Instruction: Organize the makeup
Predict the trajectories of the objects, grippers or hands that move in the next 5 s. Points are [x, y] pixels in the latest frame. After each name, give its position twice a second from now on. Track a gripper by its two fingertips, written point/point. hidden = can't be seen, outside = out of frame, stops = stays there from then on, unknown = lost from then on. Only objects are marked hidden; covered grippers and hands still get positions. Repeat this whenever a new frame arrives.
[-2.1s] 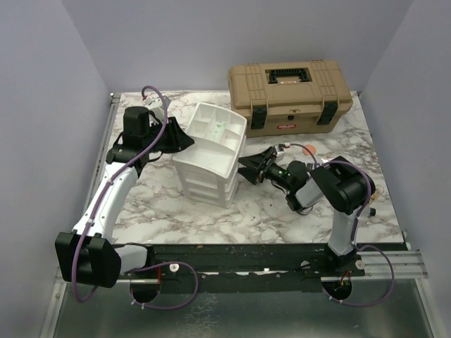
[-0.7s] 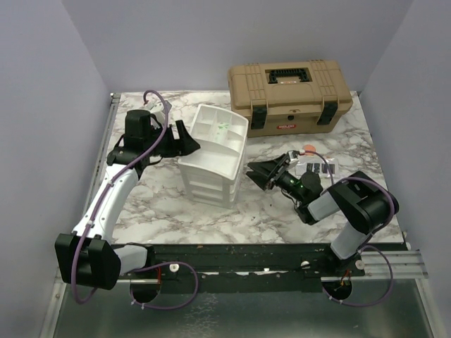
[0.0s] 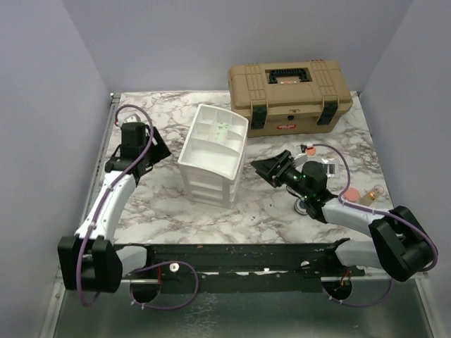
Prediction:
white drawer organizer: [214, 156] [214, 156] [215, 156] [222, 157] [226, 158] [228, 158] [231, 158] [231, 159] [228, 161] [217, 163] [213, 166]
robot's left gripper: [151, 158]/[168, 149] [171, 170]/[184, 161] [182, 175]/[193, 167] [191, 178]/[202, 171] [196, 178]/[207, 172] [196, 175]/[207, 169] [186, 163]/[201, 157] [170, 125]/[189, 121] [196, 141]/[213, 143] [191, 143]/[193, 143] [187, 143]/[189, 143]
robot's right gripper: [252, 162]/[256, 170] [255, 164]/[260, 171] [259, 163]/[265, 170] [252, 168]/[261, 176] [263, 160]/[275, 167] [256, 162]/[269, 167] [259, 164]/[268, 165] [260, 166]/[261, 166] [255, 168]/[257, 168] [249, 172]/[250, 172] [259, 174]/[259, 174]

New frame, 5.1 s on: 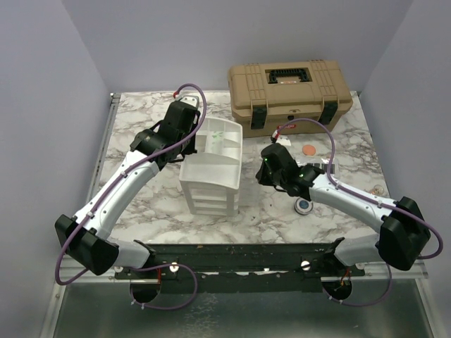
robot's left gripper: [187, 143]/[189, 143] [188, 143]/[190, 143] [189, 143]/[190, 143] [187, 143]/[193, 143] [176, 136]/[201, 139] [167, 138]/[195, 139] stops
robot's right gripper: [259, 175]/[260, 175] [261, 174]/[261, 174] [260, 175]/[260, 175] [254, 170]/[270, 171] [296, 146]/[319, 154] [307, 163]/[325, 171] [292, 158]/[310, 162] [295, 160]/[306, 163] [296, 160]/[296, 160] [295, 164]/[299, 165] [304, 162]/[318, 172]

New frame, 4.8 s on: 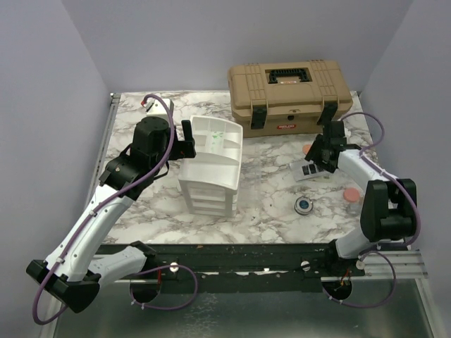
eyeshadow palette in clear packaging: [311, 169] [312, 169] [312, 169] [311, 169] [306, 173] [303, 176] [301, 176] [298, 176] [295, 177] stops
pale flat sachet: [318, 170] [318, 170] [318, 170] [318, 170] hidden hidden [316, 167] [313, 166] [311, 164] [311, 163] hidden
robot's left gripper: [165, 141]/[193, 140] [165, 141]/[193, 141] [165, 141]/[193, 141] [165, 141]/[193, 141] [166, 141]/[193, 141] [187, 125]/[212, 130] [187, 129]/[212, 134] [183, 129]/[209, 134] stops
robot's right gripper: [308, 160]/[321, 167] [303, 157]/[318, 171] [308, 162]/[318, 172] [313, 170]/[314, 171] [299, 172]/[303, 174] [313, 158]/[324, 166] [317, 166]/[328, 175] [318, 167]/[323, 171] [319, 168]/[319, 168] [307, 168]/[316, 172] [278, 170]/[293, 175]

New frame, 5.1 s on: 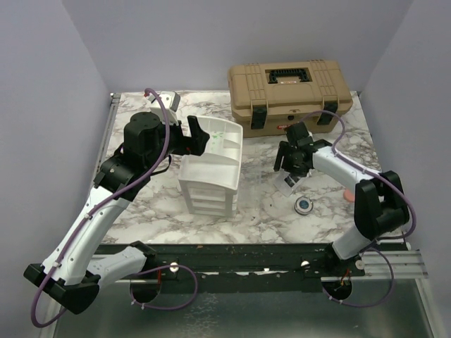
eyeshadow palette in clear packaging: [294, 177] [295, 178] [295, 179] [290, 173] [284, 167] [268, 189] [259, 203] [259, 203] [256, 202] [262, 204] [268, 206]
robot's left gripper: [182, 130]/[208, 134] [178, 131]/[204, 135] [176, 133]/[203, 136] [176, 134]/[202, 137] [175, 133]/[201, 137] [175, 133]/[201, 136] [174, 135]/[201, 137] [193, 153]/[211, 167] [197, 178]/[212, 189] [191, 192]/[205, 202] [191, 192]/[206, 202]
robot's right gripper: [277, 170]/[293, 174] [273, 176]/[286, 179] [277, 179]/[285, 180] [282, 182]/[282, 182] [284, 169]/[284, 169] [283, 157]/[283, 157] [273, 186]/[280, 187] [265, 209]/[272, 212] [263, 213]/[264, 214] [273, 212]/[273, 212] [281, 209]/[286, 211]

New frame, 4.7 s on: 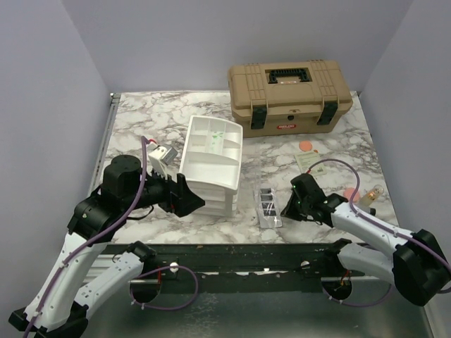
eyeshadow palette in clear packaging: [268, 206] [268, 206] [265, 205] [269, 205] [291, 188] [289, 164] [266, 164] [255, 165] [248, 166] [247, 168] [244, 173]
robot's left gripper: [190, 192]/[206, 201] [191, 191]/[206, 201] [190, 188]/[206, 199] [188, 187]/[205, 197] [178, 168]/[199, 176] [162, 154]/[187, 157] [166, 152]/[192, 153] [168, 147]/[194, 148] [168, 144]/[195, 146] stops
robot's right gripper: [283, 213]/[283, 213] [279, 213]/[288, 215] [270, 214]/[277, 215] [272, 212]/[272, 212] [296, 198]/[296, 198] [297, 172]/[297, 172] [271, 170]/[271, 170] [259, 170]/[259, 170] [253, 174]/[253, 174] [255, 180]/[255, 180] [243, 175]/[251, 174]

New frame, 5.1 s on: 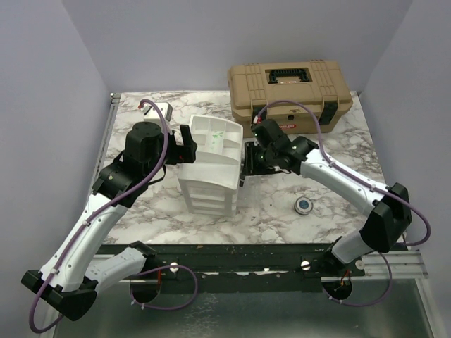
pale flat sachet: [311, 163] [311, 163] [311, 163] [311, 163] [311, 163] [311, 163] [311, 163] [310, 163] [310, 163] [311, 163] [297, 157]
robot's right gripper: [243, 173]/[253, 172] [286, 161]/[306, 164] [300, 168]/[323, 172] [299, 157]/[322, 158] [301, 158]/[322, 160] [300, 160]/[317, 163] [300, 162]/[309, 164] [298, 162]/[320, 165] [299, 166]/[314, 168] [306, 166]/[309, 167] [296, 165]/[298, 165]

